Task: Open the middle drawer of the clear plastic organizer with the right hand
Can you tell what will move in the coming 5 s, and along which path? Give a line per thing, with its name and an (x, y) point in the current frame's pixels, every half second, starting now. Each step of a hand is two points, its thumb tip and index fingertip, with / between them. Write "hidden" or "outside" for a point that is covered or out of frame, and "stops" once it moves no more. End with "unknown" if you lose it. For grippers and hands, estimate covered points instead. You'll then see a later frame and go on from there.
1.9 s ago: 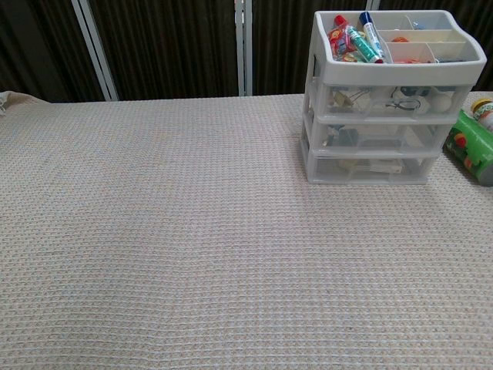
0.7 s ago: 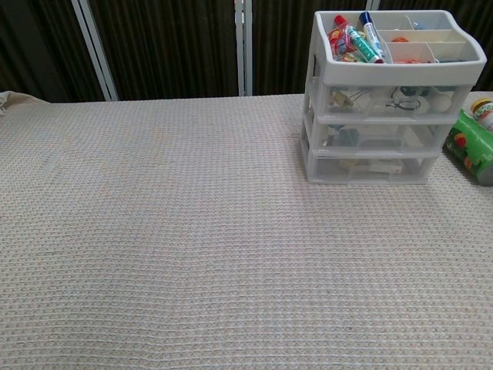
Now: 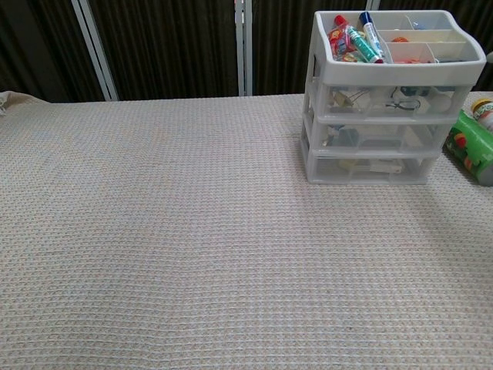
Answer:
right robot hand: (487, 58)/(491, 108) (427, 95)/(431, 139) (400, 111)/(396, 146) (384, 114)/(378, 143) (377, 114)/(369, 139) (376, 111)/(367, 130) (367, 112)/(362, 124) (363, 117)/(365, 128) (377, 119)/(383, 138) (417, 73)/(418, 127) (424, 86)/(426, 138)

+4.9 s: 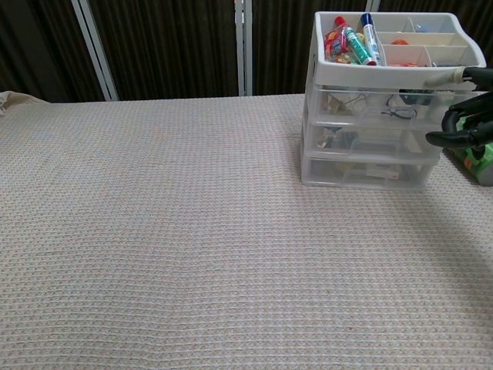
clear plastic drawer: (387, 101) (389, 103) (388, 107) (388, 111) (394, 114) (405, 124) (407, 133) (407, 142) (409, 147) stops
white pouch with black cord: (382, 100) (384, 102) (383, 103) (383, 106) (389, 108) (399, 115) (405, 122) (408, 129) (410, 134) (410, 136) (409, 139)
right robot hand: (425, 83)/(427, 137) (419, 99)/(424, 140) (414, 104)/(417, 133) (412, 111)/(413, 129) (426, 121)/(432, 134) (443, 127)/(451, 144) (454, 132)/(461, 147) (462, 138)/(466, 153) (465, 131)/(469, 164) (471, 102)/(474, 175) outside

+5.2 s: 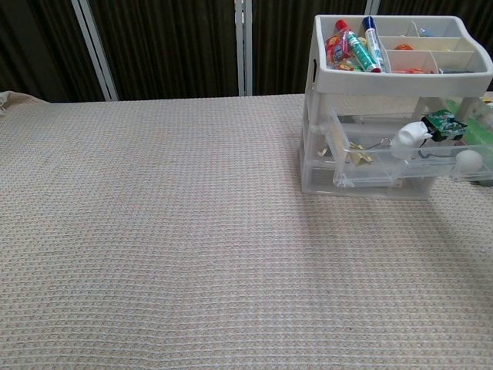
white pouch with black cord: (409, 139) (409, 139) (408, 141) (409, 140) (408, 140) (403, 135) (415, 108) (460, 64) hidden hidden hidden
right robot hand: outside (441, 66)/(458, 125) (415, 101)/(425, 141) (413, 110)/(421, 144) (414, 120)/(418, 146) (411, 122)/(408, 142) (425, 94)/(420, 115) (472, 49)/(462, 73) outside outside outside

